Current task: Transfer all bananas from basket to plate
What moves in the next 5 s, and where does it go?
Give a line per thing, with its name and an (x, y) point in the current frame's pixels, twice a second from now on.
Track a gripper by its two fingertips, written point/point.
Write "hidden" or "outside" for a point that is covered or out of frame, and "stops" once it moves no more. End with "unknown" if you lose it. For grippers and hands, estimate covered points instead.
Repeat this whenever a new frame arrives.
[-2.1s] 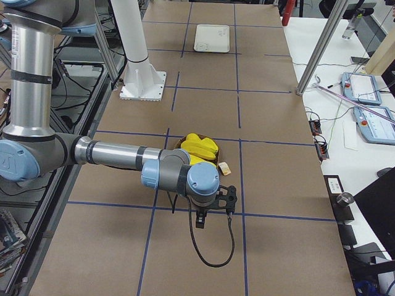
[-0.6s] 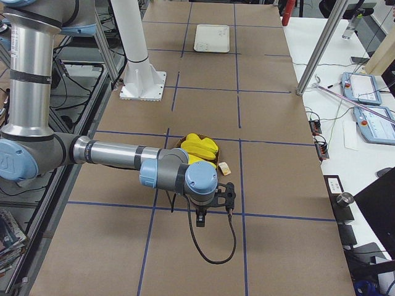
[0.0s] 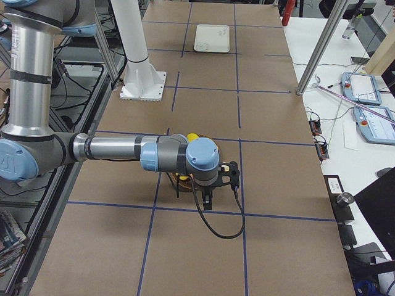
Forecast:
bright yellow banana: hidden hidden (196, 163) (196, 163) (196, 163) (196, 163) (195, 162) (193, 160) (191, 157) (189, 154) (212, 133)
robot's right gripper: (207, 181)/(208, 204) (196, 171)/(197, 192) (192, 162)/(192, 180) (188, 157)/(188, 170) (186, 157)/(187, 170) (186, 161)/(186, 173) (186, 162)/(187, 173) (185, 165)/(186, 172) (184, 163)/(184, 169) (179, 154)/(179, 161) (195, 140)/(197, 147)

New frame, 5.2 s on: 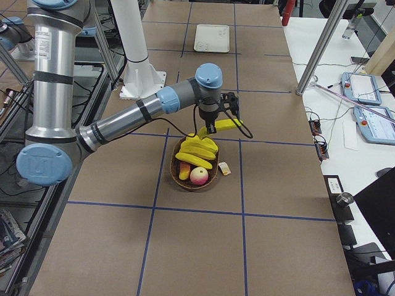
bright yellow banana: (220, 126) (228, 90) (226, 69) (219, 57) (214, 48) (213, 45) (211, 42) (211, 41) (214, 37) (217, 32) (217, 31)
robot's left gripper: outside outside (235, 10)/(236, 14) (238, 31)/(241, 31) (227, 38)/(232, 34) (214, 45)/(219, 40) (213, 48)/(217, 43) (214, 47)/(216, 45) (217, 44)/(219, 43) (220, 36)/(222, 36) (217, 30)/(218, 31)
robot's right gripper: (207, 128)/(209, 135) (222, 87)/(223, 93) (215, 62)/(215, 68) (209, 53)/(209, 58) (205, 46)/(205, 52) (204, 42)/(204, 47) (202, 41)/(203, 47) (201, 38)/(202, 48) (200, 33)/(201, 49) (202, 38)/(202, 54) (207, 43)/(207, 58)

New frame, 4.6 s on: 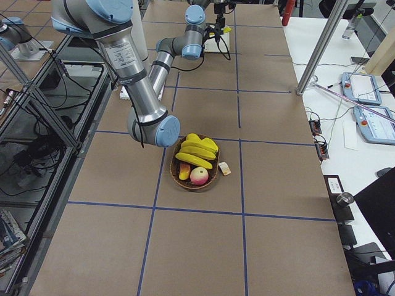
robot's left gripper: (219, 34)/(221, 35) (216, 30)/(217, 32) (216, 31)/(217, 32) (218, 26)/(219, 29) (220, 19)/(222, 23) (223, 17)/(225, 21) stops
robot's right gripper: (203, 39)/(203, 55) (208, 44)/(207, 59) (208, 45)/(207, 60) (208, 45)/(208, 61) (208, 60)/(206, 75) (206, 86)/(202, 101) (204, 109)/(199, 122) (202, 124)/(197, 134) (201, 132)/(196, 141) (199, 138)/(194, 146) (196, 140)/(192, 146)

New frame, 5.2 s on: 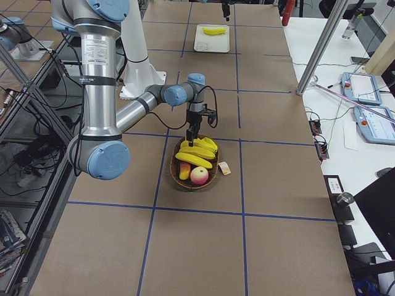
curved yellow banana: (199, 146) (198, 146) (201, 137) (204, 128) (207, 117) (207, 95) (208, 73) (208, 51) (208, 47) stops
robot's left gripper: (224, 18)/(227, 21) (224, 18)/(227, 21) (224, 18)/(227, 21) (224, 18)/(227, 21) (224, 18)/(227, 21) (227, 21)/(229, 24) (227, 29)/(231, 29) (218, 38)/(224, 36) (214, 42)/(220, 40) (209, 47)/(214, 45) (207, 50)/(211, 48)
robot's right gripper: (195, 140)/(191, 146) (194, 142)/(190, 148) (193, 142)/(190, 147) (196, 137)/(193, 141) (203, 110)/(202, 114) (205, 77)/(206, 82) (201, 60)/(202, 66) (201, 50)/(202, 56) (202, 46)/(203, 52) stops

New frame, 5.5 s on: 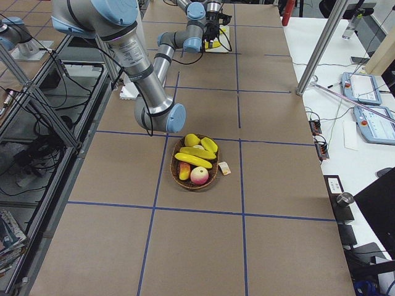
curved yellow banana: (207, 45) (212, 40) (216, 35) stops
robot's left gripper: (208, 50)/(209, 49) (213, 48)/(215, 47) (218, 39)/(220, 40) (215, 32)/(216, 33) (216, 32)/(217, 34) (216, 28)/(218, 33) (217, 21)/(219, 25) stops
robot's right gripper: (202, 41)/(203, 51) (201, 35)/(203, 50) (209, 44)/(210, 59) (216, 53)/(216, 67) (217, 55)/(217, 70) (221, 57)/(220, 72) (218, 73)/(218, 87) (203, 102)/(202, 116) (195, 124)/(193, 138) (196, 134)/(192, 147) (195, 141)/(191, 151)

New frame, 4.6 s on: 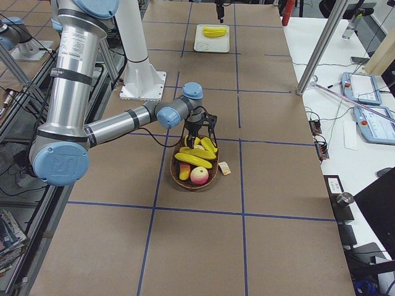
dull yellow banana: (197, 152) (197, 152) (198, 152) (198, 152) (199, 152) (199, 152) (199, 148) (198, 143) (198, 135) (205, 108) (211, 81)
robot's left gripper: (219, 20)/(221, 23) (219, 20)/(221, 24) (219, 20)/(221, 24) (219, 20)/(221, 24) (219, 20)/(221, 24) (219, 20)/(221, 24) (219, 20)/(221, 24) (219, 20)/(221, 24) (219, 20)/(221, 24) (220, 22)/(222, 25) (222, 33)/(224, 35)
robot's right gripper: (196, 136)/(192, 148) (195, 141)/(191, 151) (193, 141)/(189, 152) (191, 145)/(187, 155) (193, 144)/(190, 152) (193, 144)/(190, 152) (193, 146)/(190, 154) (193, 144)/(191, 150) (189, 132)/(187, 138) (201, 102)/(200, 108) (209, 74)/(210, 80)

